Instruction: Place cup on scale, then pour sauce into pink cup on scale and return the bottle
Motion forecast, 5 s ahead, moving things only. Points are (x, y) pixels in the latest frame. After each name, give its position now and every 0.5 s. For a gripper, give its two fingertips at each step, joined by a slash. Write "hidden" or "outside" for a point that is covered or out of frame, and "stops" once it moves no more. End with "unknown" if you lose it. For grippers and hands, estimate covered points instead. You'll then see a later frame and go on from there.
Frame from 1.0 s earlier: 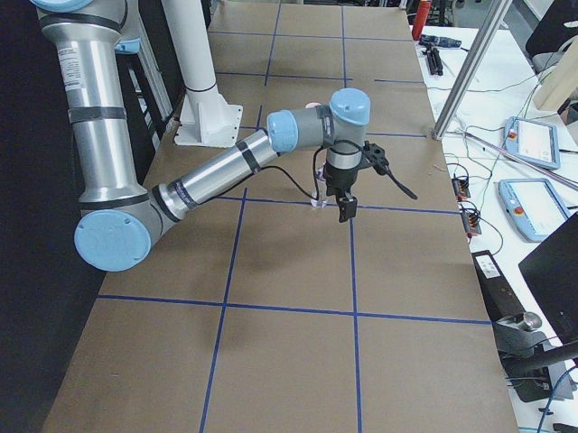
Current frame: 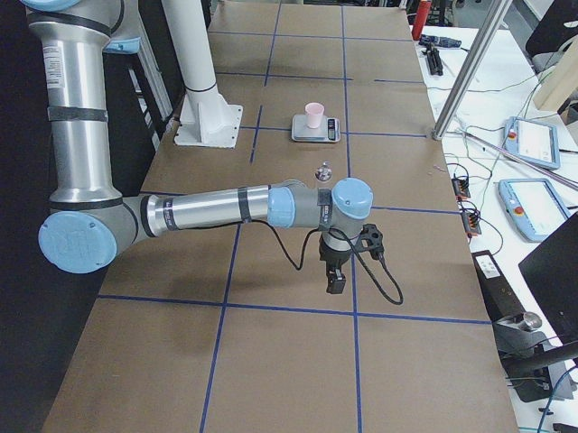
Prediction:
robot's right gripper: (324, 261)/(330, 291) (324, 272)/(328, 303) (324, 273)/(326, 306) (333, 290)/(335, 324) (336, 291)/(337, 325) (337, 290)/(338, 324) (337, 290)/(339, 324) (337, 291)/(338, 325) (335, 292)/(336, 326) stops

